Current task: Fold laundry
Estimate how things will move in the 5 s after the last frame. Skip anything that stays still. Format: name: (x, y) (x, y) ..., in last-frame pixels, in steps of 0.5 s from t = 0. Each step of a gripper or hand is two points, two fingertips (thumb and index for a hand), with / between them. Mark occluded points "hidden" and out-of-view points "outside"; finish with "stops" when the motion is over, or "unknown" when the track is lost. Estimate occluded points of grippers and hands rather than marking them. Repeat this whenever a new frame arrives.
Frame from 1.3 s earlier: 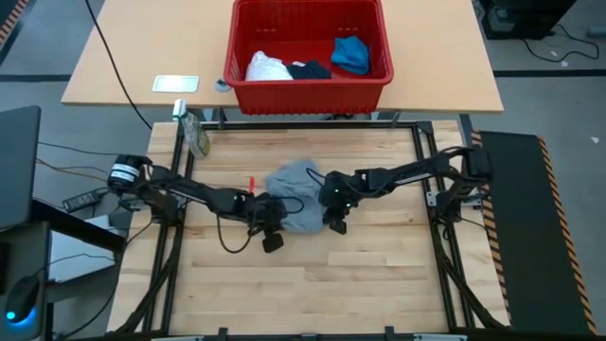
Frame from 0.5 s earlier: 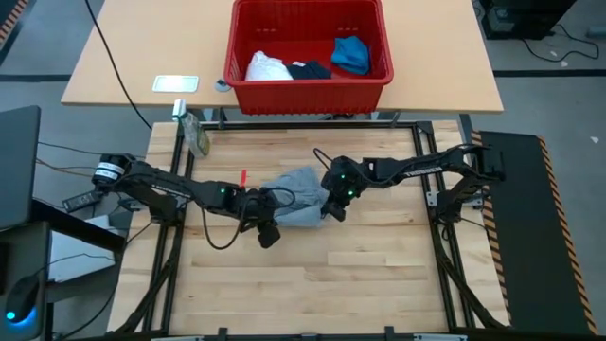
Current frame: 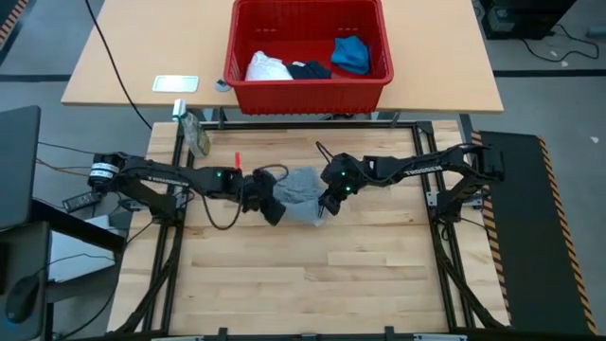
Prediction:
grey boxer shorts: (299, 196) (295, 188) (291, 180) (287, 171) (292, 173) (297, 177) (294, 192) (288, 208) (285, 218) (274, 225) (247, 237)
robot's left gripper: (278, 206)/(278, 206) (271, 171)/(271, 171) (263, 151)/(264, 151) (272, 149)/(273, 149) (271, 150)/(274, 151) (280, 158)/(284, 161) (285, 170)/(290, 174) (274, 188)/(279, 192) (287, 193)/(291, 196) (284, 208)/(290, 211) (242, 223)/(249, 227)
robot's right gripper: (317, 203)/(319, 200) (321, 168)/(325, 166) (320, 172)/(324, 171) (285, 164)/(288, 163) (290, 166)/(293, 165) (299, 171)/(300, 170) (298, 193)/(299, 192) (300, 195)/(301, 194) (326, 188)/(327, 187) (348, 202)/(349, 202) (344, 204)/(345, 203)

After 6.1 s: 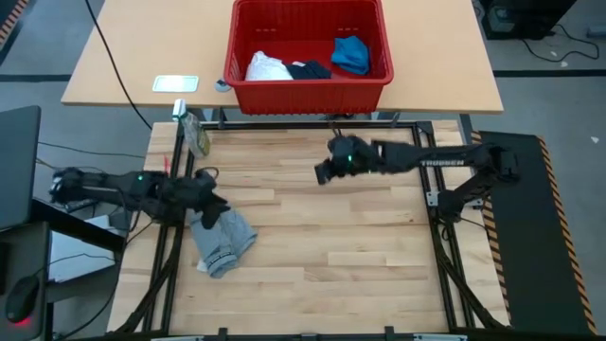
navy boxer shorts: (308, 73) (308, 73) (308, 73) (309, 74) (312, 77) (314, 80) (315, 83) (316, 83) (318, 83) (319, 86) (321, 92)
red plastic basket: (309, 53) (309, 53) (309, 53) (309, 54) (312, 57) (314, 59) (315, 59) (315, 59) (315, 59) (316, 62) (316, 69)
white garment: (268, 70) (268, 70) (268, 70) (269, 71) (271, 72) (273, 74) (276, 77) (277, 78) (277, 78) (278, 84) (279, 94)
hand on the right: outside outside (372, 310)/(384, 295) (373, 286)/(386, 272) (371, 299)/(383, 285) (353, 270)/(367, 259) (338, 277)/(352, 266) (346, 270)/(358, 260) (360, 269)/(373, 259) (364, 272)/(377, 262) (350, 273)/(363, 262)
robot's left gripper: (228, 203)/(230, 209) (249, 169)/(251, 173) (256, 99)/(259, 103) (277, 68)/(281, 70) (279, 88)/(283, 91) (281, 102)/(285, 106) (284, 110)/(289, 113) (287, 111)/(291, 114) (287, 109)/(292, 112) (290, 112)/(295, 114) (292, 115)/(297, 118)
robot's right gripper: (316, 168)/(318, 168) (318, 108)/(320, 108) (327, 61)/(328, 60) (333, 68)/(335, 67) (332, 88)/(333, 87) (324, 54)/(329, 50) (311, 89)/(319, 83) (320, 87)/(322, 85) (326, 52)/(326, 52) (331, 48)/(332, 47) (321, 85)/(329, 79)

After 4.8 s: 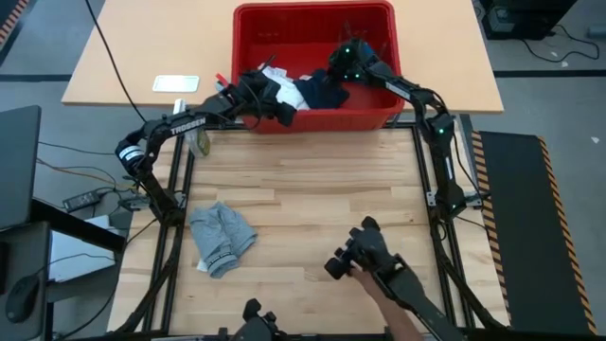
navy boxer shorts: (321, 91) (320, 94) (322, 93) (329, 55) (333, 77) (329, 161) (334, 172) (331, 207) (334, 207) stops
bright blue garment: (359, 61) (355, 63) (355, 63) (353, 72) stops
hand on the right: (351, 271)/(365, 260) (347, 277)/(361, 265) (356, 264)/(369, 255) (378, 283)/(392, 273) outside outside outside outside outside outside outside
robot's left gripper: (292, 115)/(297, 118) (291, 116)/(297, 119) (284, 113)/(290, 116) (274, 105)/(279, 107) (275, 84)/(278, 90) (279, 131)/(281, 137) (269, 163)/(272, 168) (290, 198)/(294, 203) (305, 198)/(309, 205) (309, 201)/(311, 219) (309, 207)/(309, 220)
robot's right gripper: (324, 74)/(329, 70) (320, 93)/(328, 87) (327, 84)/(328, 84) (333, 26)/(334, 25) (338, 31)/(339, 30) (331, 122)/(331, 121) (327, 154)/(328, 153) (348, 233)/(350, 222) (360, 234)/(366, 219) (361, 230)/(368, 217) (354, 224)/(356, 220)

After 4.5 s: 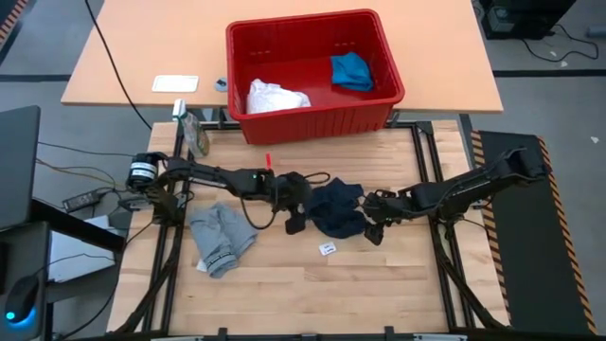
navy boxer shorts: (335, 207) (336, 207) (336, 205) (334, 186) (336, 168) (325, 191) (315, 214) (313, 224) (320, 227) (321, 222) (320, 220)
robot's left gripper: (309, 201)/(311, 219) (309, 207)/(309, 220) (309, 199)/(309, 200) (296, 181)/(296, 181) (285, 152)/(285, 152) (281, 178)/(281, 178) (277, 226)/(277, 227) (270, 217)/(275, 222) (280, 226)/(284, 230) (293, 189)/(294, 195) (308, 209)/(307, 215)
robot's right gripper: (361, 230)/(368, 217) (354, 224)/(356, 220) (356, 216)/(356, 215) (357, 182)/(357, 181) (362, 137)/(363, 136) (355, 184)/(355, 183) (348, 236)/(349, 233) (334, 218)/(338, 211) (348, 227)/(354, 223) (341, 227)/(347, 225) (337, 214)/(342, 213)

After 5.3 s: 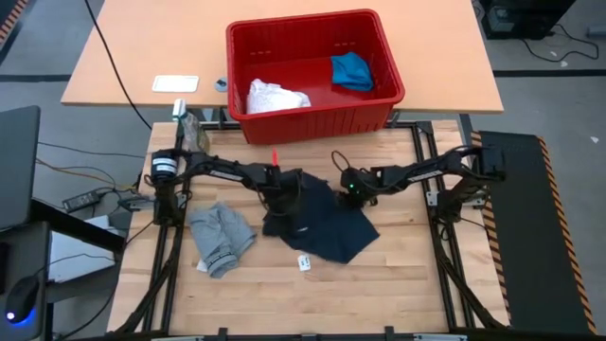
navy boxer shorts: (320, 219) (324, 206) (323, 206) (322, 206) (321, 207) (319, 208) (317, 212) (310, 210) (299, 199) (295, 196) (296, 195)
robot's left gripper: (290, 227)/(288, 232) (296, 212)/(294, 217) (328, 206)/(326, 219) (328, 209)/(328, 223) (326, 222)/(326, 223) (315, 233)/(315, 233) (307, 244)/(307, 245) (282, 222)/(283, 223) (261, 204)/(262, 204) (248, 191)/(249, 191) (241, 190)/(242, 190)
robot's right gripper: (339, 207)/(344, 207) (341, 188)/(345, 188) (350, 199)/(354, 199) (367, 204)/(371, 202) (371, 222)/(372, 213) (378, 228)/(377, 215) (380, 237)/(380, 236) (353, 213)/(353, 213) (325, 183)/(325, 182) (311, 170)/(316, 165) (313, 190)/(314, 184)

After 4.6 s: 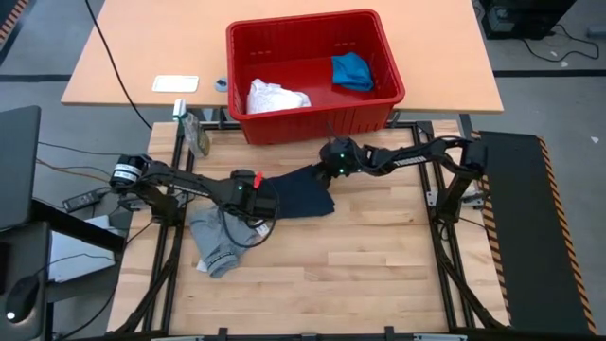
navy boxer shorts: (294, 195) (297, 195) (299, 194) (315, 200) (331, 206) (335, 211) (340, 222) (344, 228) (346, 229) (341, 211) (331, 177)
robot's left gripper: (248, 190)/(249, 190) (241, 191)/(242, 191) (236, 195)/(242, 196) (253, 198)/(263, 201) (271, 197)/(281, 199) (271, 206)/(281, 210) (279, 201)/(288, 205) (290, 203)/(298, 208) (302, 200)/(308, 204) (309, 190)/(309, 190) (302, 142)/(302, 142)
robot's right gripper: (308, 175)/(313, 169) (315, 192)/(316, 186) (320, 200)/(321, 196) (354, 222)/(355, 219) (338, 185)/(339, 182) (362, 211)/(362, 211) (350, 205)/(352, 202) (324, 196)/(330, 185) (323, 202)/(326, 196) (323, 192)/(323, 191) (325, 133)/(325, 132)

